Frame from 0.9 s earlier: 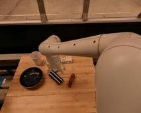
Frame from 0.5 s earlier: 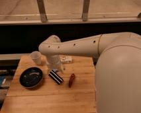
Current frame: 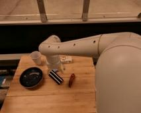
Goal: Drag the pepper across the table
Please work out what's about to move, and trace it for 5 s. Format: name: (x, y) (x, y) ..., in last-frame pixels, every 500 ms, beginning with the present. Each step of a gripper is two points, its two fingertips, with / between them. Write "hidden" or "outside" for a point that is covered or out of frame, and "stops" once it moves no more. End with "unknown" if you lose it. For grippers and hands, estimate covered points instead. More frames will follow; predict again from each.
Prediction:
robot's right gripper: (49, 74)/(63, 73) (49, 74)/(63, 73) (50, 74)/(64, 73) (54, 74)/(67, 73) (56, 77)/(70, 75) (59, 76)/(72, 75) (61, 76)/(73, 75) (68, 75)/(80, 75) (68, 78)/(79, 78) (66, 79)/(77, 79) (67, 80)/(76, 80)

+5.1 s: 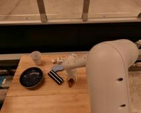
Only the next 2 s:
red pepper: (72, 80) (71, 80) (74, 80) (83, 79) (91, 81)
robot's right gripper: (67, 80)/(75, 81) (70, 81)/(71, 81) (73, 80)/(74, 80) (82, 79)/(83, 79) (93, 81)/(93, 81)

